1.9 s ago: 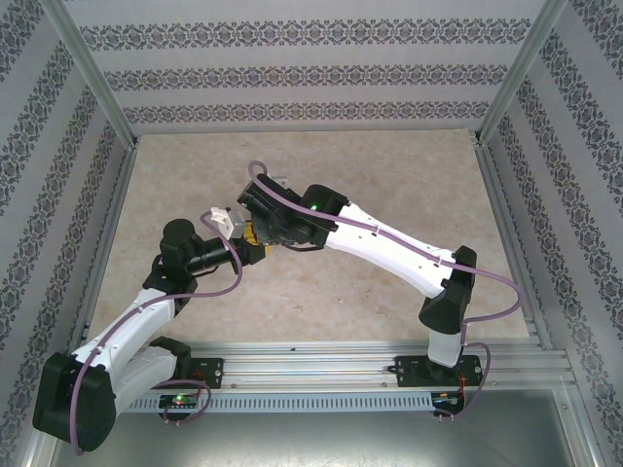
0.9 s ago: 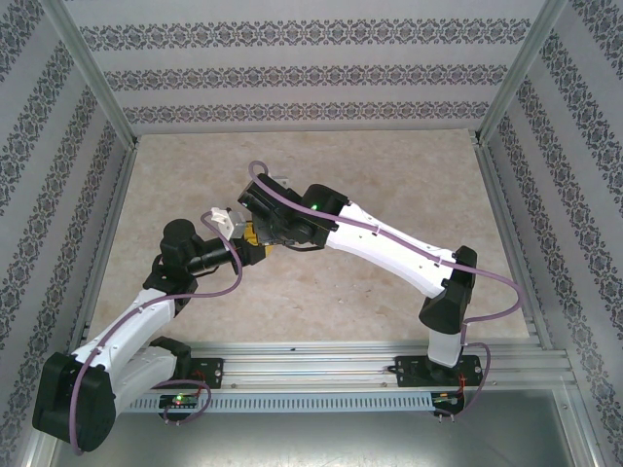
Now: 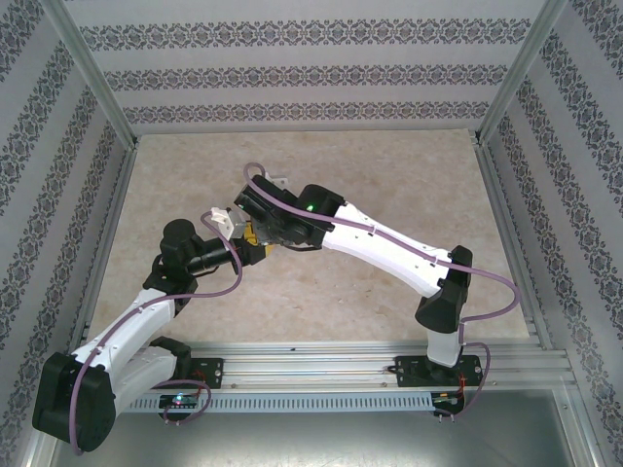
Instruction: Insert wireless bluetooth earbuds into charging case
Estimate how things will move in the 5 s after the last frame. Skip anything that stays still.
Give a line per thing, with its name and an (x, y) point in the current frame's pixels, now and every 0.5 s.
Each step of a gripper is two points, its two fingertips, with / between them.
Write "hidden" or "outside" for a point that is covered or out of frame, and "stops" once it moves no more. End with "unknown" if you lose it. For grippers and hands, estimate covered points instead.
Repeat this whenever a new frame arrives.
robot's left gripper: (268, 229)/(272, 237) (268, 229)/(272, 237) (268, 229)/(272, 237) (269, 230)/(273, 237) (265, 233)/(269, 240) (259, 236)/(263, 243) stops
robot's right gripper: (263, 226)/(270, 225) (259, 229)/(272, 227) (260, 223)/(276, 221) (284, 220)/(300, 220) (310, 206)/(324, 208) (278, 195)/(290, 197) (266, 199)/(279, 200) (262, 202)/(274, 202) (262, 207)/(273, 207) (271, 223)/(283, 222) (275, 223)/(287, 223)

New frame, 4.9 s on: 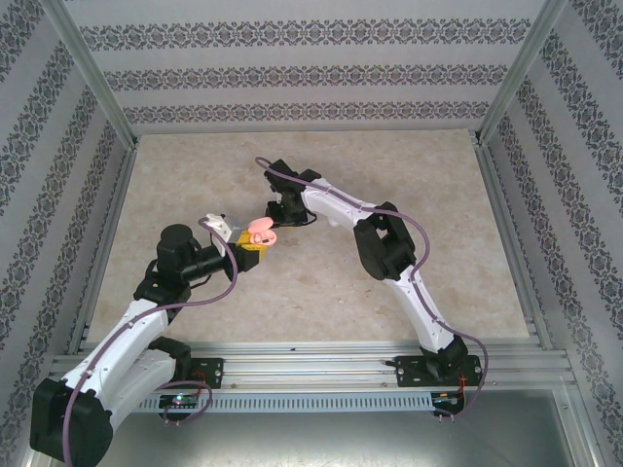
robot's right gripper: (272, 224)/(284, 223) (275, 212)/(287, 212) (271, 200)/(281, 196) (271, 208)/(280, 200) (273, 211)/(282, 202) (273, 210)/(279, 205) (280, 218)/(286, 214) (296, 241)/(302, 237) (304, 264)/(314, 258) (298, 261)/(313, 257) (296, 269)/(311, 271)

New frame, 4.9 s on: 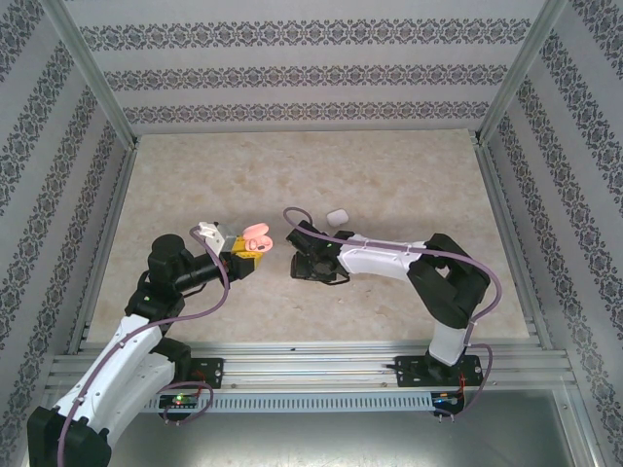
robot's right gripper: (296, 270)/(312, 272) (297, 265)/(311, 268) (298, 263)/(312, 266) (303, 255)/(315, 258) (307, 253)/(316, 256) (306, 253)/(316, 255) (306, 248)/(318, 251) (312, 243)/(322, 247) (308, 249)/(316, 252) stops

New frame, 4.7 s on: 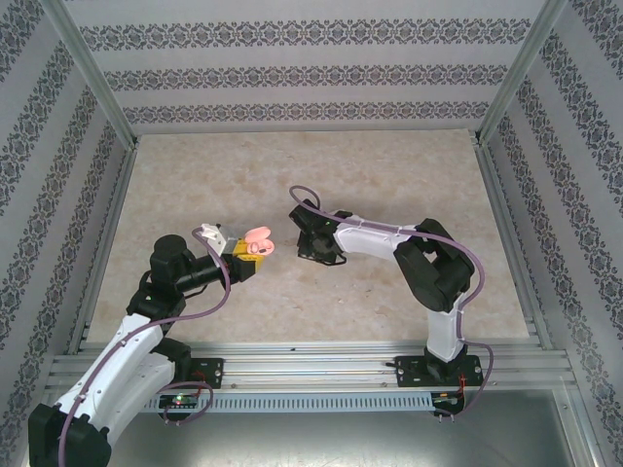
robot's left gripper: (255, 247)/(260, 254) (256, 248)/(261, 255) (262, 247)/(266, 253) (266, 247)/(269, 253) (266, 247)/(269, 254) (266, 248)/(269, 254) (266, 248)/(269, 255) (266, 248)/(269, 255) (265, 248)/(269, 255) (265, 249)/(269, 255) (271, 250)/(273, 257)
robot's right gripper: (307, 251)/(311, 252) (318, 245)/(323, 245) (309, 232)/(314, 230) (275, 233)/(280, 230) (272, 241)/(277, 238) (272, 241)/(278, 237) (273, 242)/(279, 237) (271, 244)/(277, 239) (267, 246)/(276, 240) (267, 237)/(279, 230) (283, 210)/(297, 208)

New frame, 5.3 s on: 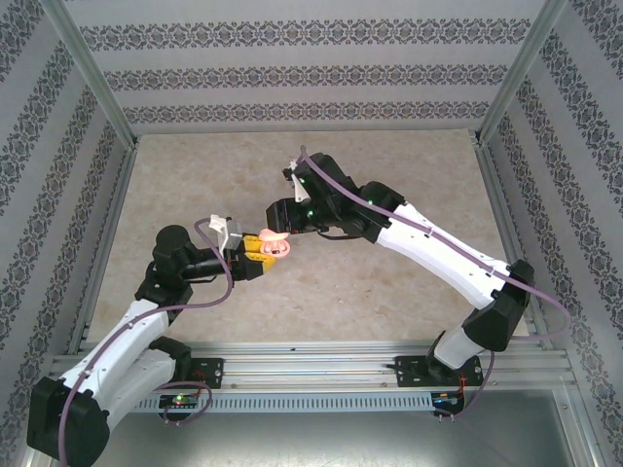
pink charging case: (274, 244) (275, 242) (275, 236) (273, 229) (277, 228) (310, 230) (320, 248) (313, 255) stops
robot's left gripper: (272, 246)/(274, 253) (273, 241)/(275, 248) (274, 234)/(277, 241) (273, 224)/(277, 233) (272, 220)/(280, 238) (256, 224)/(268, 246) (253, 240)/(266, 255) (248, 238)/(263, 252) (237, 233)/(257, 246) (182, 219)/(217, 221) (177, 230)/(212, 230)
robot's right gripper: (268, 218)/(282, 217) (282, 228)/(297, 228) (276, 227)/(291, 233) (272, 219)/(277, 226) (274, 219)/(277, 225) (318, 219)/(322, 225) (318, 245)/(324, 250) (311, 244)/(321, 252) (344, 228)/(366, 236) (417, 224)/(453, 234) (421, 230)/(456, 237)

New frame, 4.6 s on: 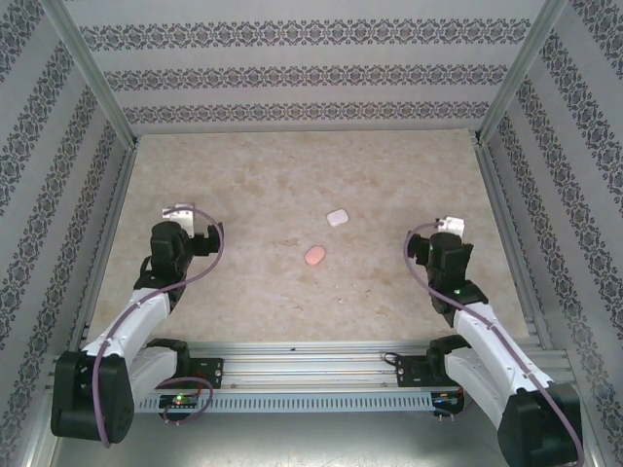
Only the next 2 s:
robot's left gripper: (177, 223)/(213, 223) (178, 228)/(213, 228) (186, 221)/(220, 222) (187, 213)/(220, 215) (187, 214)/(220, 216)
robot's right gripper: (417, 232)/(453, 240) (420, 230)/(455, 237) (410, 217)/(443, 220) (403, 211)/(436, 211) (403, 211)/(436, 211)

